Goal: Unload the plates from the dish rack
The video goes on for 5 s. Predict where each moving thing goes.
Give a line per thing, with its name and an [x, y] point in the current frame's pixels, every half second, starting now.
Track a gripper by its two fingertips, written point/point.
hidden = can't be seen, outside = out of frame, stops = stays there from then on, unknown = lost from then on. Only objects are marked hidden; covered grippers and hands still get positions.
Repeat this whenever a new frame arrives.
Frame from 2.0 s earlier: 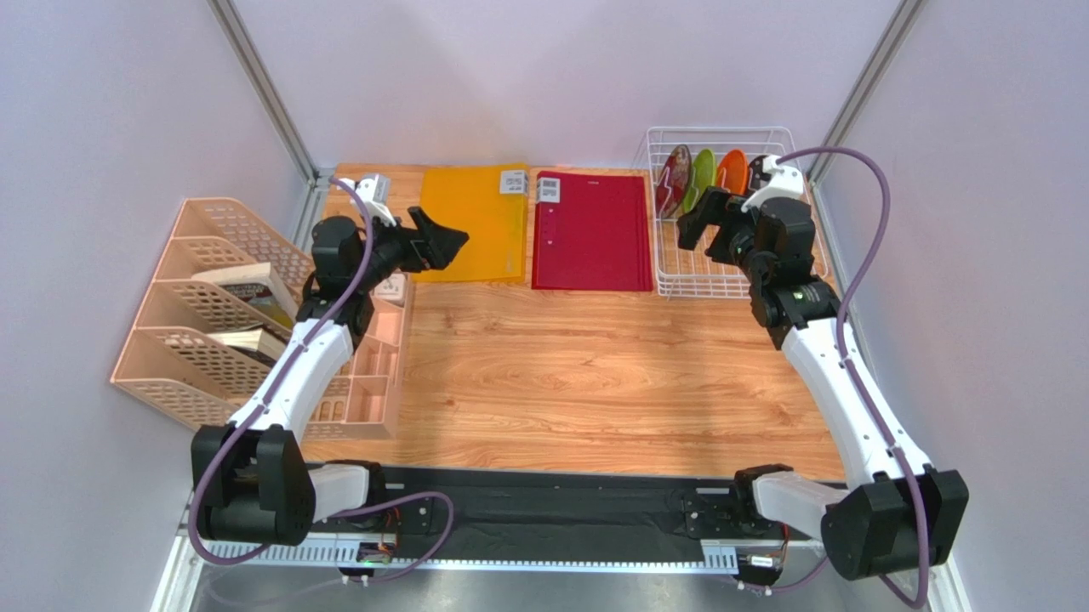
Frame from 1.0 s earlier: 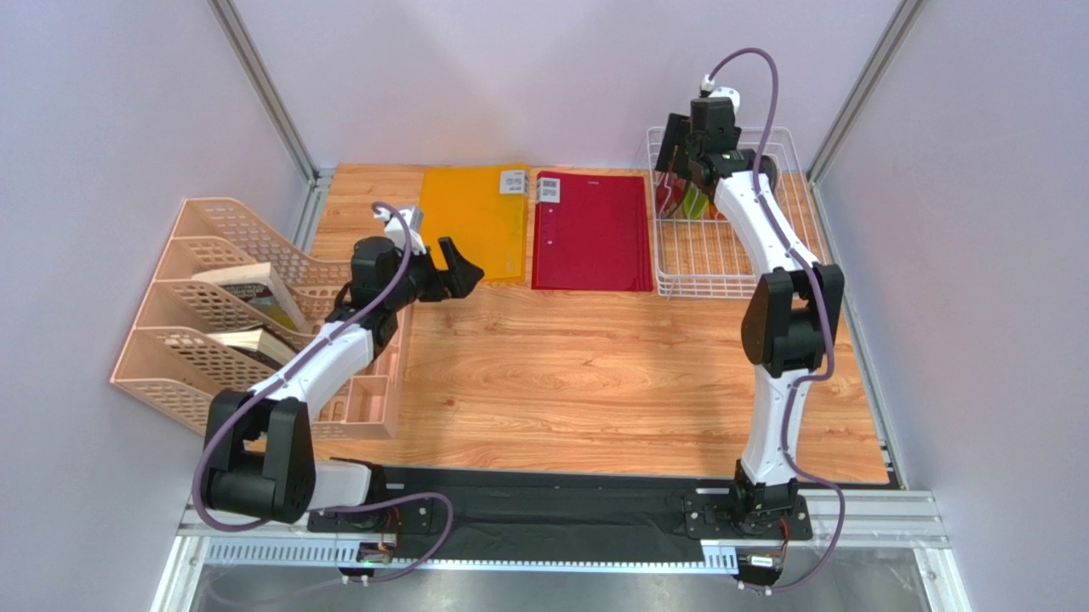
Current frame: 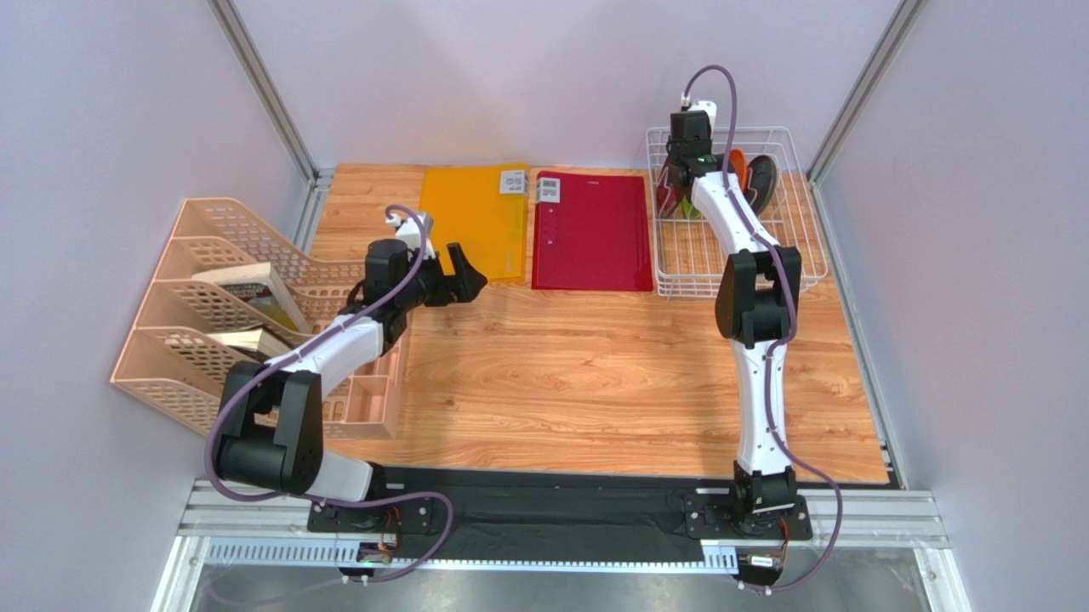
red floral plate: [674, 180] hidden hidden [625, 244] [587, 255] [586, 256] [560, 294] [531, 356] [542, 359] stops
robot's left gripper: [449, 282]/[485, 279] [446, 283]/[483, 280] [450, 278]/[487, 276] [500, 268]/[522, 263] [546, 266]/[557, 262] [564, 257]/[564, 257] [546, 287]/[546, 287] [506, 361]/[506, 361] [517, 363]/[520, 363] [512, 360]/[541, 356] [494, 357]/[531, 355]
robot's right gripper: [688, 177]/[691, 177] [681, 180]/[682, 180] [709, 169]/[710, 169] [651, 242]/[652, 242] [609, 252]/[610, 252] [603, 249]/[603, 250] [603, 251]/[634, 256] [660, 205]/[695, 215] [685, 194]/[720, 204] [693, 198]/[730, 207] [696, 169]/[724, 175]

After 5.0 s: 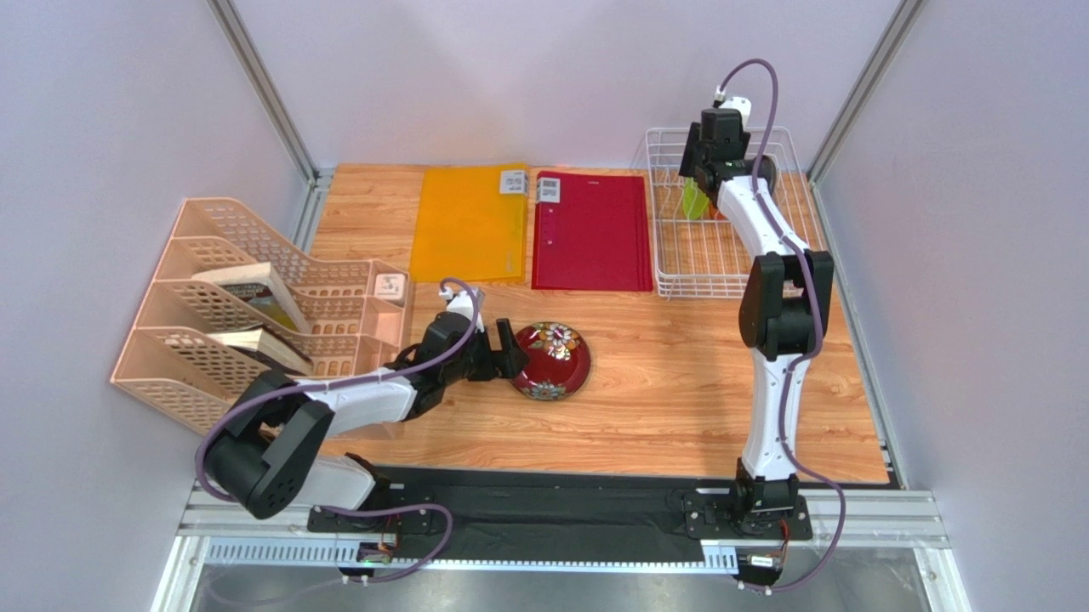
lime green plate: [699, 182] [699, 182] hidden [657, 219] [603, 245] [579, 247] [575, 248] [577, 277] [550, 323] [543, 348] [540, 360]
robot's left gripper: [490, 359]/[527, 357] [459, 334]/[501, 337] [449, 293]/[496, 297] [480, 282]/[522, 289] [537, 265]/[572, 274] [547, 256]/[571, 257] [543, 251]/[543, 251] [545, 270]/[545, 270] [522, 306]/[522, 306] [508, 345]/[508, 345] [507, 357]/[522, 357]
robot's right gripper: [697, 167]/[724, 172] [715, 184]/[716, 184] [719, 176]/[720, 176] [705, 203]/[707, 203] [624, 250]/[625, 250] [597, 251]/[598, 251] [595, 251]/[596, 251] [587, 259]/[602, 263] [637, 233]/[663, 238] [679, 216]/[708, 223] [705, 201]/[741, 213]

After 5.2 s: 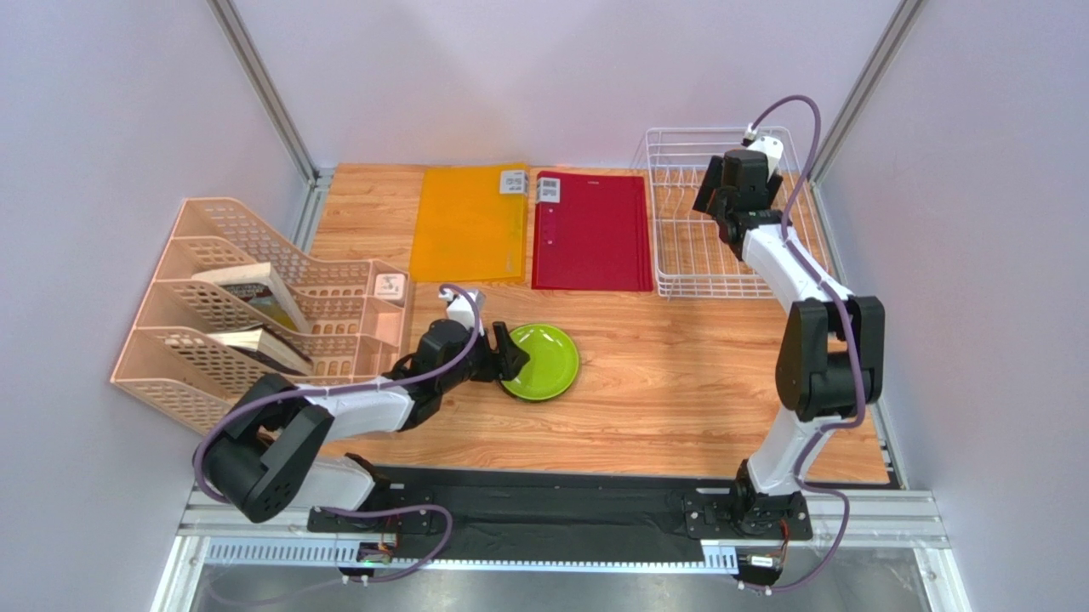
orange plate: hidden [728, 184] [728, 184] [728, 184] [728, 184] hidden hidden hidden hidden [701, 175] [608, 235]
robot's left gripper: [497, 353]/[527, 354] [475, 344]/[515, 349] [468, 336]/[509, 345] [468, 339]/[509, 349] [469, 338]/[509, 348] [469, 338]/[509, 347] [469, 338]/[510, 347] [470, 336]/[511, 344] [469, 336]/[510, 344] [493, 285]/[535, 296] [526, 275]/[564, 283]
robot's right gripper: [710, 198]/[746, 209] [721, 173]/[754, 184] [738, 169]/[746, 171] [744, 172]/[749, 174] [739, 188]/[745, 189] [736, 198]/[748, 200] [738, 195]/[751, 196] [742, 190]/[744, 190] [755, 163]/[758, 164] [718, 192]/[721, 193] [625, 250]/[627, 250]

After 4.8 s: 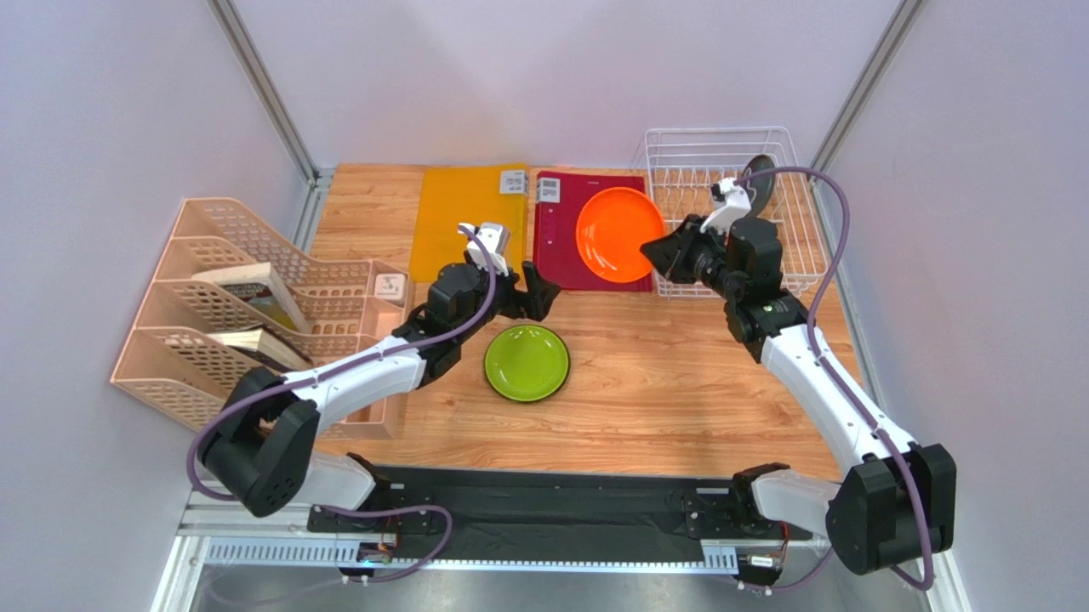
orange plate: [619, 235] [585, 238] [581, 248] [567, 257] [562, 262] [522, 316] [514, 355] stops
robot's left gripper: [521, 276]/[559, 286] [526, 268]/[563, 275] [516, 254]/[550, 255] [533, 258]/[547, 257] [539, 259]/[539, 259] [494, 322]/[494, 322] [490, 355]/[493, 354] [478, 357]/[511, 354] [457, 352]/[495, 351] [464, 336]/[501, 340] [465, 334]/[502, 338]
robot's right gripper: [643, 248]/[645, 248] [611, 247]/[612, 247] [603, 261]/[605, 261] [587, 266]/[589, 266] [581, 264]/[593, 265] [653, 225]/[683, 229] [702, 190]/[734, 199] [746, 177]/[777, 187] [777, 161]/[805, 170] [766, 171]/[788, 178] [767, 189]/[772, 190]

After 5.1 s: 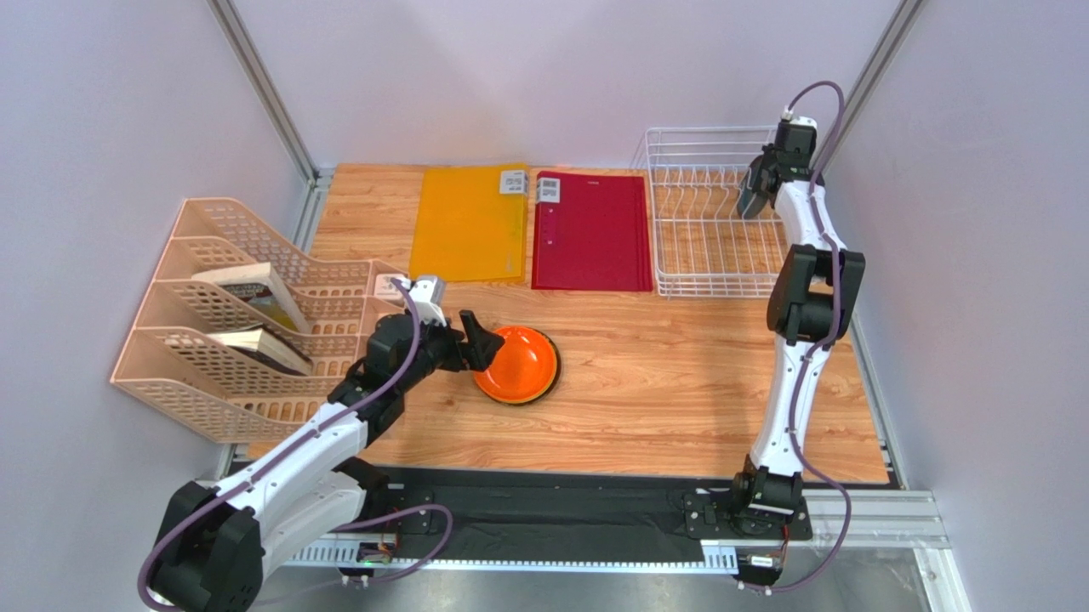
dark blue-gray plate: [757, 187] hidden hidden hidden [687, 231] [618, 248] [553, 284] [542, 284] [547, 281] [526, 317] [504, 354]
robot's left gripper: [465, 334]/[502, 338] [466, 334]/[503, 338] [467, 334]/[504, 338] [471, 317]/[510, 319] [497, 290]/[532, 295] [519, 272]/[547, 278] [526, 264]/[553, 269] [528, 278]/[543, 279] [532, 273]/[532, 273] [505, 308]/[507, 308] [482, 349]/[485, 349]
robot's right gripper: [767, 189]/[772, 190] [760, 194]/[766, 195] [761, 188]/[766, 189] [789, 158]/[795, 159] [710, 229]/[715, 231] [637, 244]/[641, 245] [565, 281]/[568, 281] [553, 282]/[556, 282] [560, 274]/[563, 274] [569, 260]/[593, 260] [590, 251]/[618, 251]

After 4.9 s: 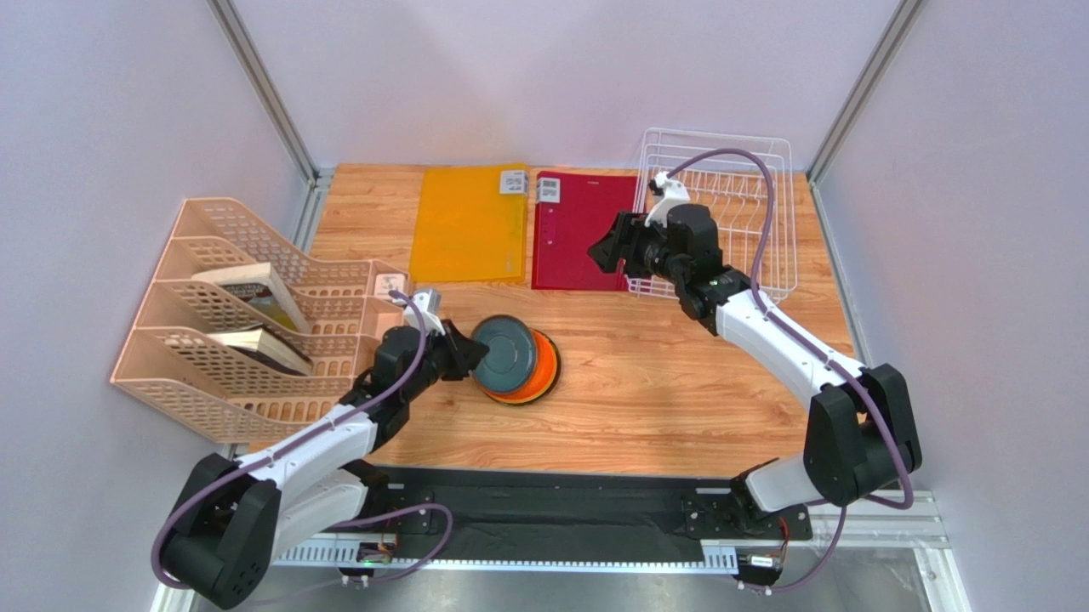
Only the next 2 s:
robot's left gripper: [483, 346]/[485, 346] [485, 350]/[488, 350] [472, 356]/[498, 355] [444, 340]/[484, 342] [405, 289]/[454, 292]
robot's right gripper: [590, 251]/[617, 251] [592, 250]/[621, 251] [600, 249]/[630, 251] [618, 248]/[652, 249] [667, 235]/[709, 239]

